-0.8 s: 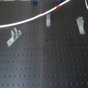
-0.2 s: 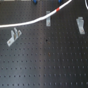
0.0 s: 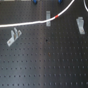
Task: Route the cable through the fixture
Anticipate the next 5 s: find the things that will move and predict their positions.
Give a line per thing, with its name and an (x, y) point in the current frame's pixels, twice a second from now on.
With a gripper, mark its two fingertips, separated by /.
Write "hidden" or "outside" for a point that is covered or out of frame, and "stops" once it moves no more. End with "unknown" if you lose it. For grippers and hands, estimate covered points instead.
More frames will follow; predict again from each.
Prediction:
white cable with red band: (43, 22) (43, 22) (43, 23) (41, 23) (42, 23) (43, 23) (41, 21) (40, 21) (42, 24) (41, 25) (38, 26)
robot gripper: outside outside (86, 17)/(85, 15) (82, 18)/(82, 16) (83, 16)/(82, 14) (83, 12)/(83, 10) (82, 7)/(82, 5) (81, 5)/(80, 3) (80, 10)/(79, 8) (78, 15)/(78, 12) (76, 17)/(75, 15)

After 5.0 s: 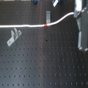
white cable with red band: (38, 26) (41, 25) (43, 24) (44, 21) (43, 19) (44, 22) (44, 23) (44, 24) (44, 25) (44, 26) (43, 28)
robot gripper: (76, 17)/(75, 15) (73, 17)/(73, 15) (70, 16)/(70, 14) (69, 12)/(68, 10) (68, 10)/(67, 7) (67, 12)/(67, 10) (68, 14)/(67, 12) (68, 18)/(68, 16) (68, 17)/(67, 15) (68, 19)/(68, 17) (68, 25)/(68, 23)

